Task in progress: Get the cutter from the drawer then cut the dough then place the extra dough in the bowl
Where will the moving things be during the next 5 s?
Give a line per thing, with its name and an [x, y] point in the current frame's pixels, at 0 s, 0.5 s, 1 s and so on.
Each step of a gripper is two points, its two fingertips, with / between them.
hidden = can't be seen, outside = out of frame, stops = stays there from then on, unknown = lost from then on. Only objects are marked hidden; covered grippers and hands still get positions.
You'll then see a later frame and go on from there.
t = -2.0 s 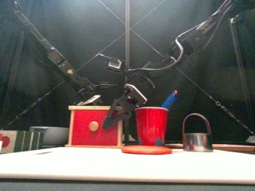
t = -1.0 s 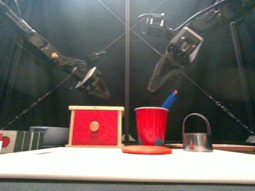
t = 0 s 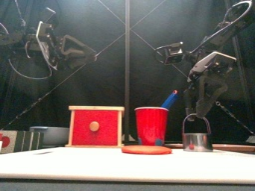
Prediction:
metal dough cutter: [198, 136] [196, 136] [175, 132] [153, 127] [148, 124] [146, 128] stops
robot's left gripper: [88, 56]/[86, 47] [85, 63]/[83, 54] [84, 66]/[82, 57] [83, 69]/[81, 61] [81, 73]/[79, 65] [80, 73]/[79, 65] [80, 74]/[79, 65] [93, 81]/[89, 69] [108, 87]/[106, 78] [115, 98]/[117, 91] [118, 103]/[120, 97]
robot's right gripper: [200, 106]/[190, 112] [195, 113]/[191, 114] [172, 91]/[170, 94] [153, 101]/[151, 102] [150, 96]/[148, 97] [148, 101]/[146, 102] [149, 102]/[142, 106] [153, 77]/[144, 84] [176, 75]/[163, 82] [170, 94]/[159, 99] [163, 100]/[153, 104]

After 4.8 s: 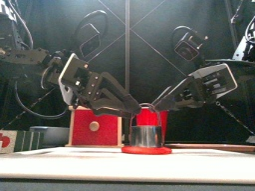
metal dough cutter: [146, 130] [146, 130] [146, 130] [146, 130] [146, 132] [146, 134] [146, 127] [155, 130] [158, 132] [158, 132] [160, 121]
flat red dough: [147, 150] [147, 150] [147, 150] [147, 150] [147, 151] [147, 151] [147, 146] [155, 148] [158, 150] stops
robot's left gripper: [118, 102]/[120, 96] [119, 102]/[121, 96] [120, 104]/[123, 98] [120, 109]/[122, 106] [117, 123]/[119, 122] [114, 140]/[117, 140] [123, 111]/[126, 107] [133, 96]/[138, 87] [126, 95]/[129, 87] [119, 111]/[120, 108] [121, 128]/[122, 127]
robot's right gripper: [165, 96]/[155, 101] [163, 105]/[152, 109] [166, 107]/[154, 111] [164, 106]/[155, 110] [164, 115]/[160, 116] [164, 131]/[161, 132] [161, 116]/[158, 117] [156, 105]/[148, 110] [155, 107]/[147, 112] [159, 103]/[151, 109] [161, 104]/[152, 110]

